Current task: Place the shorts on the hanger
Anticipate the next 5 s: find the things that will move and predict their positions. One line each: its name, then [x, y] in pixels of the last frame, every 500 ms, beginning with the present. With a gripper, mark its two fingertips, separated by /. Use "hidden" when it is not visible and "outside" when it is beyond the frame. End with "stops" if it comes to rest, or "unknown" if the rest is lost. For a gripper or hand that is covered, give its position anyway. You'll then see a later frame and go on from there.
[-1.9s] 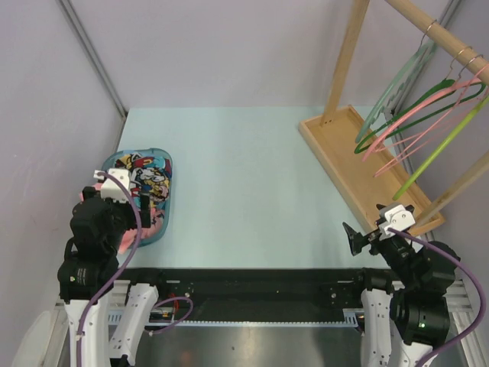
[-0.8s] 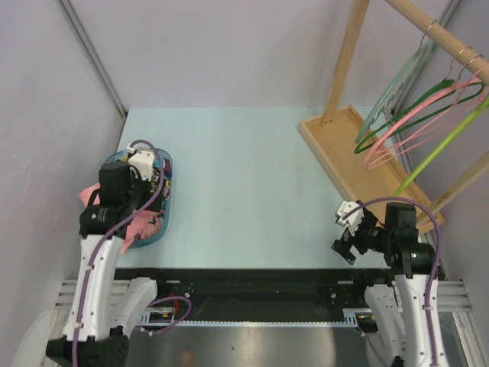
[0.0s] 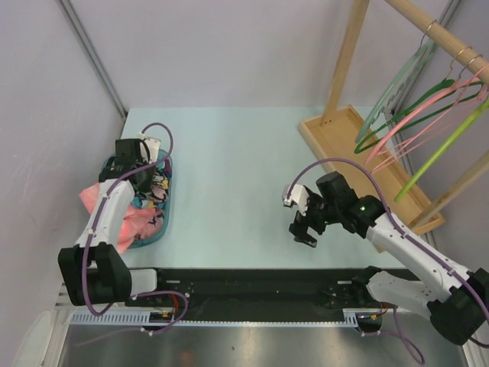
comic-print shorts: [146, 181] [196, 183] [240, 207] [247, 228] [245, 226] [237, 174] [241, 208] [242, 215] stops
robot's left gripper: [142, 184]/[146, 185] [172, 129]/[172, 129] [183, 151]/[203, 165] [192, 182]/[208, 198] [231, 201]/[231, 201] [238, 146]/[238, 146] [214, 207]/[218, 227] [201, 198]/[211, 214] [201, 205]/[208, 226] [195, 209]/[204, 229] [192, 209]/[201, 230]
robot's right gripper: [295, 239]/[302, 214] [260, 208]/[269, 183] [267, 210]/[278, 186] [270, 218]/[282, 198] [259, 200]/[272, 187] [276, 183]/[293, 171] [278, 195]/[293, 181] [260, 214]/[271, 198] [241, 202]/[245, 187] [238, 214]/[233, 203] [239, 216]/[233, 201]

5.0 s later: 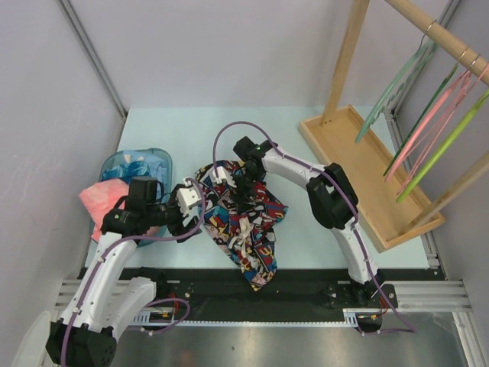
comic-print shorts: [242, 215] [242, 215] [242, 163] [241, 165] [240, 176] [240, 180] [242, 183] [244, 168] [240, 144] [244, 177] [249, 224]
robot's left gripper: [192, 209]/[201, 230] [189, 206]/[200, 225] [191, 185]/[205, 197] [192, 172]/[206, 175] [220, 152]/[232, 157] [247, 146]/[257, 154] [269, 160]/[278, 168] [248, 136]/[248, 136] [208, 85]/[208, 85] [175, 99]/[175, 99] [206, 179]/[207, 180]
robot's right gripper: [238, 214]/[232, 201] [238, 211]/[238, 211] [263, 110]/[263, 110] [267, 146]/[267, 146] [275, 211]/[275, 211] [286, 226]/[286, 226] [288, 228]/[288, 228] [285, 198]/[285, 198] [296, 106]/[296, 106] [309, 95]/[309, 95] [289, 161]/[289, 161]

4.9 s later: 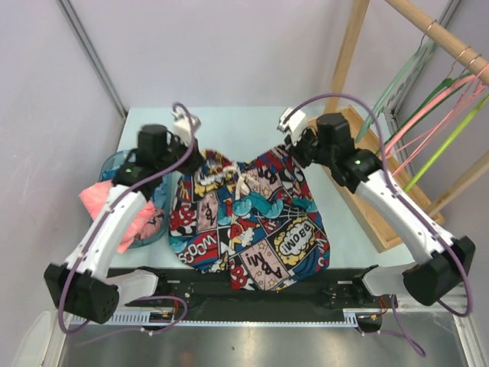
comic-print shorts: [248, 222] [250, 231] [251, 237] stops
robot's left gripper: [204, 159]/[205, 160] [196, 200]/[209, 216] [203, 202]/[214, 220] [213, 162]/[227, 179] [256, 134]/[267, 158] [279, 121]/[291, 147] [272, 130]/[284, 158] stops
robot's right gripper: [288, 149]/[288, 149] [282, 209]/[282, 209] [287, 235]/[288, 211] [264, 209]/[269, 174] [343, 98]/[379, 75] [402, 161]/[448, 157] [422, 164]/[448, 182] [426, 162]/[447, 181] [430, 159]/[442, 169] [429, 154]/[436, 160] [432, 154]/[432, 154]

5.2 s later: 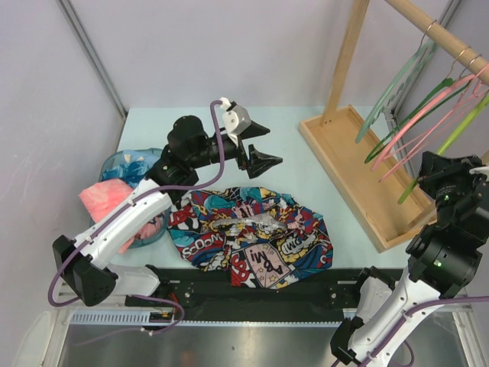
lime green hanger: [446, 146] [442, 143] [427, 150] [416, 162] [366, 130] [404, 102] [329, 90] [274, 118] [254, 176] [252, 200] [253, 193]
robot's left gripper: [270, 131]/[282, 158] [273, 129]/[285, 155] [271, 132]/[282, 159] [262, 145]/[273, 173] [254, 141]/[268, 168] [246, 127]/[264, 152] [252, 116]/[271, 137] [196, 113]/[217, 131] [191, 150]/[206, 177] [209, 184]/[209, 184] [211, 182]/[211, 182]
robot's right gripper: [431, 154]/[431, 154] [426, 151]/[426, 151] [400, 179]/[400, 179] [371, 217]/[371, 217] [341, 207]/[342, 207] [398, 133]/[398, 133] [367, 100]/[367, 100] [289, 138]/[289, 138] [282, 191]/[282, 191] [284, 204]/[285, 203] [275, 191]/[283, 175]

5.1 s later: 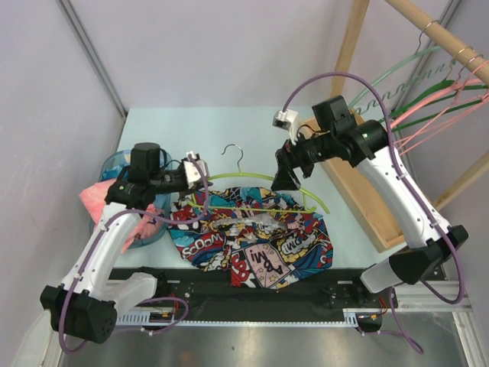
lime green hanger: [254, 192] [257, 191] [258, 195] [277, 205] [289, 209] [296, 214] [299, 216] [286, 208] [273, 202] [266, 201] [262, 200]
robot's left gripper: [212, 182]/[213, 183] [219, 182]/[219, 182] [220, 184]/[220, 185] [208, 180]/[213, 195] [210, 207]/[213, 221] [217, 218]/[219, 230] [218, 216]/[218, 216] [221, 202]/[221, 202] [224, 190]/[224, 190] [229, 184]/[231, 191] [199, 175]/[205, 195]
robot's right gripper: [272, 188]/[281, 171] [256, 185]/[261, 172] [254, 178]/[254, 178] [280, 185]/[280, 185] [301, 196]/[301, 196] [302, 205]/[302, 205] [296, 204]/[296, 204] [287, 196]/[287, 196] [274, 193]/[274, 193] [266, 192]/[266, 192] [262, 190]/[262, 190]

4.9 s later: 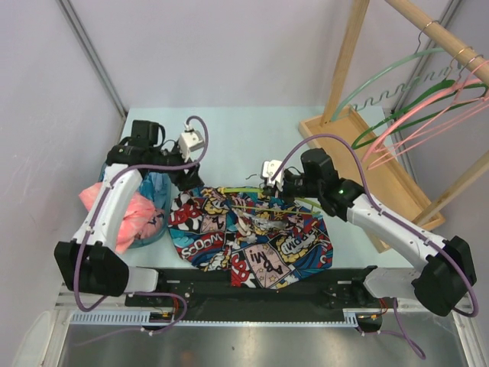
lime green hanger: [263, 200] [260, 200] [257, 199] [255, 196] [252, 195] [245, 188] [239, 190] [235, 198] [236, 206] [238, 204] [241, 195]
robot's left gripper: [197, 168]/[205, 184] [217, 185]/[219, 203] [220, 194]/[220, 194] [218, 195]/[218, 196] [216, 196]/[217, 197] [206, 196]/[207, 197] [200, 194]/[201, 195] [194, 202]/[194, 203] [196, 200]/[197, 202] [202, 199]/[203, 200] [208, 179]/[208, 181]
robot's right gripper: [263, 191]/[263, 191] [260, 191]/[260, 191] [260, 194]/[264, 179] [265, 215]/[270, 197] [274, 235]/[277, 217] [293, 218]/[293, 218] [310, 205]/[310, 205] [309, 205]/[309, 205] [305, 205]/[305, 205] [292, 212]/[303, 198] [267, 198]/[277, 178]

